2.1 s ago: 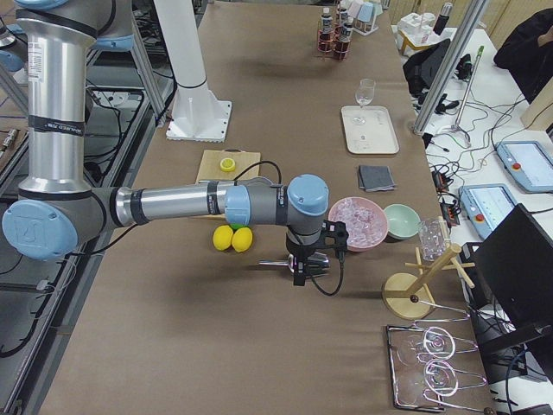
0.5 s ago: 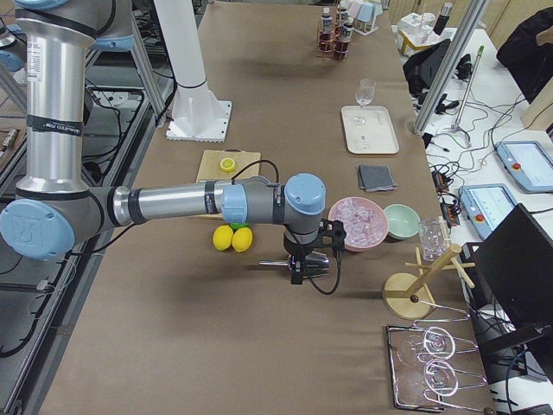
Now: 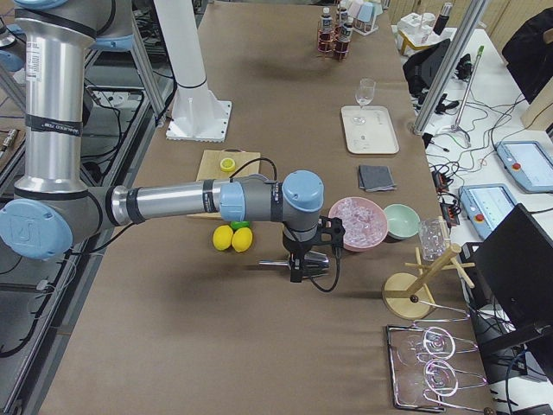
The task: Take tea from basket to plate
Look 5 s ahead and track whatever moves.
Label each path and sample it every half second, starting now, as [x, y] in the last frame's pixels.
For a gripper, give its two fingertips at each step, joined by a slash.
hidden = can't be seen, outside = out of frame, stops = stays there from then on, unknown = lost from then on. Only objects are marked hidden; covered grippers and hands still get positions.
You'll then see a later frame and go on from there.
robot's left gripper: outside outside outside outside outside outside outside outside outside/[329, 0] outside outside

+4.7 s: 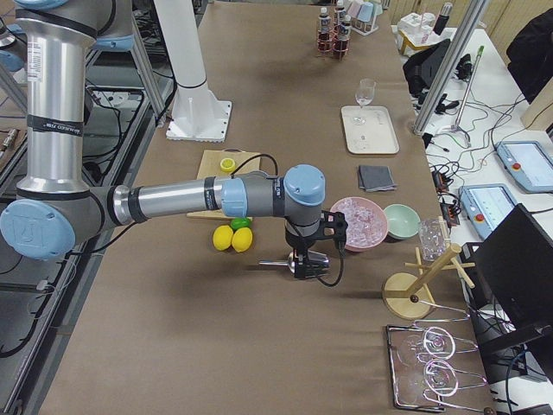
copper wire basket: [331, 35] [329, 34] [328, 32] [326, 33] [323, 39] [321, 46] [315, 57] [310, 69] [305, 81] [301, 92] [297, 100]
tea bottle with white cap: [341, 38] [340, 37] [338, 36] [337, 38] [335, 44] [334, 51] [328, 62] [322, 75] [318, 88] [314, 100] [311, 108]
tea bottle with white cap: [323, 30] [322, 28] [321, 26] [320, 26] [318, 33] [315, 39] [310, 49] [303, 62] [297, 75] [291, 88] [288, 96]
tea bottle with white cap: [338, 23] [337, 22] [336, 21] [335, 22] [333, 27] [331, 33] [328, 42] [323, 54] [316, 66] [310, 78] [306, 86]
robot's left gripper: outside outside outside outside [337, 4]/[333, 4] [334, 10]/[329, 11] [329, 20]/[325, 20] [325, 29]/[321, 29] [317, 42]/[312, 43] [312, 53]/[307, 54] [307, 60]/[302, 61]

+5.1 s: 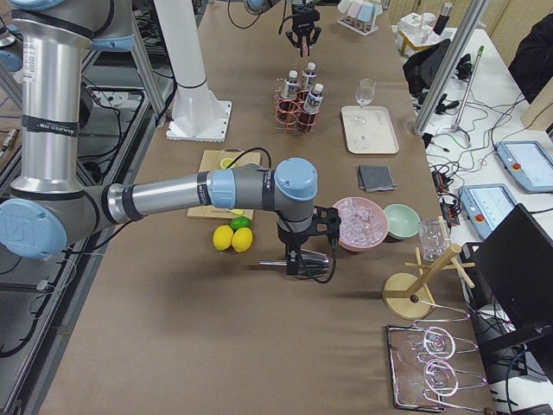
tea bottle with white cap: [310, 108] [310, 111] [309, 111] [308, 112] [307, 112] [306, 112] [306, 112] [305, 112] [305, 112] [298, 113] [295, 113]
robot's right gripper: [293, 241]/[292, 271] [292, 243]/[292, 273] [299, 237]/[301, 267] [328, 194]/[334, 220] [337, 138]/[343, 160] [343, 124]/[353, 144] [356, 98]/[368, 117] [341, 81]/[353, 99] [328, 72]/[339, 90] [313, 76]/[323, 94] [310, 82]/[320, 100]

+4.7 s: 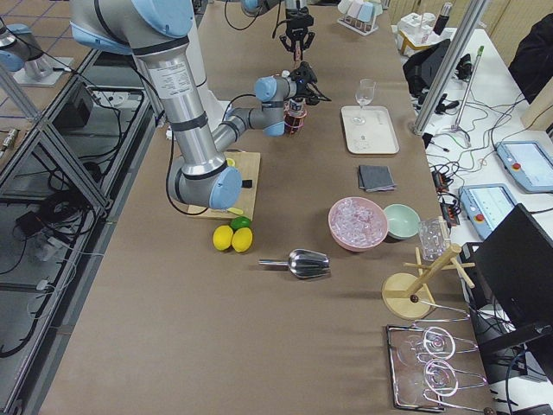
tea bottle with white cap: [295, 113] [296, 113] [297, 113] [298, 113] [299, 113] [300, 112] [297, 106] [295, 100] [294, 96] [299, 94] [303, 93]
robot's right gripper: [311, 78]/[321, 96] [309, 82]/[319, 100] [308, 82]/[318, 100] [309, 84]/[318, 101] [311, 87]/[319, 102] [313, 90]/[318, 99] [313, 86]/[317, 93] [308, 78]/[312, 85] [299, 76]/[304, 84] [298, 75]/[302, 83] [306, 74]/[311, 81]

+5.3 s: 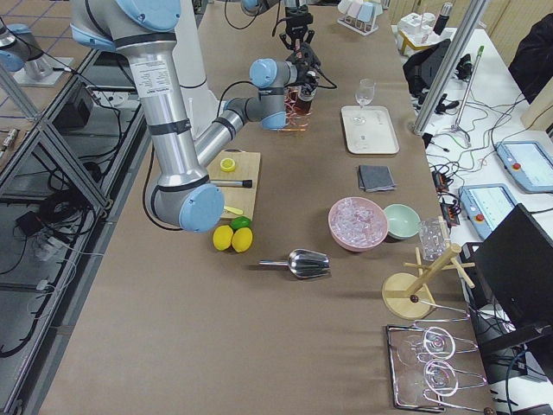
copper wire basket: [292, 102] [297, 98] [302, 94] [307, 89] [317, 72] [326, 55] [329, 42] [331, 30] [325, 27] [323, 24] [322, 23]
tea bottle with white cap: [306, 93] [320, 100] [334, 108] [348, 115] [361, 116] [373, 117] [372, 120] stops
tea bottle with white cap: [283, 97] [288, 92] [293, 88] [299, 83] [309, 67] [318, 52] [321, 38] [324, 26] [318, 22] stops
tea bottle with white cap: [302, 89] [307, 85] [312, 81] [317, 77] [325, 61] [334, 45] [337, 32] [338, 20] [333, 16] stops
robot's left gripper: [300, 62]/[295, 63] [302, 61]/[297, 61] [307, 57]/[302, 58] [317, 46]/[312, 47] [330, 30]/[325, 31] [339, 12]/[334, 13] outside outside outside outside outside
robot's right gripper: [312, 72]/[317, 79] [323, 68]/[328, 76] [337, 81]/[343, 88] [357, 88]/[362, 95] [376, 90]/[382, 96] [383, 92]/[389, 98] [380, 97]/[385, 102] [378, 98]/[383, 104] [378, 98]/[383, 104] [372, 92]/[385, 106] [366, 86]/[379, 101]

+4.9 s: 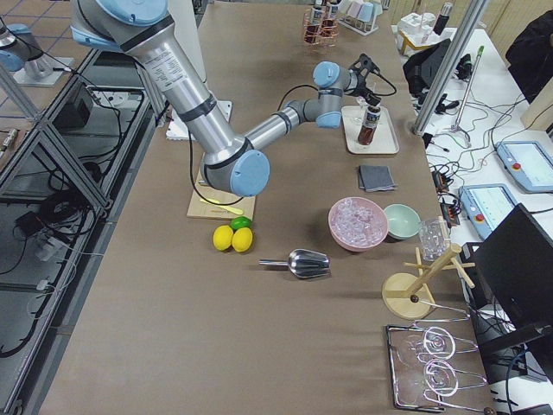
copper wire basket: [321, 22] [328, 31] [328, 33] stops
tea bottle with white cap: [314, 21] [320, 27] stops
tea bottle with white cap: [329, 17] [337, 24] stops
robot's left gripper: outside outside outside outside outside [334, 0]/[330, 1] outside/[325, 2] outside outside outside outside
robot's right gripper: [368, 86]/[381, 101] [350, 100]/[362, 116] [332, 163]/[339, 184] [308, 221]/[308, 248] [280, 265]/[276, 295] [267, 277]/[258, 308] [275, 269]/[264, 299] stops

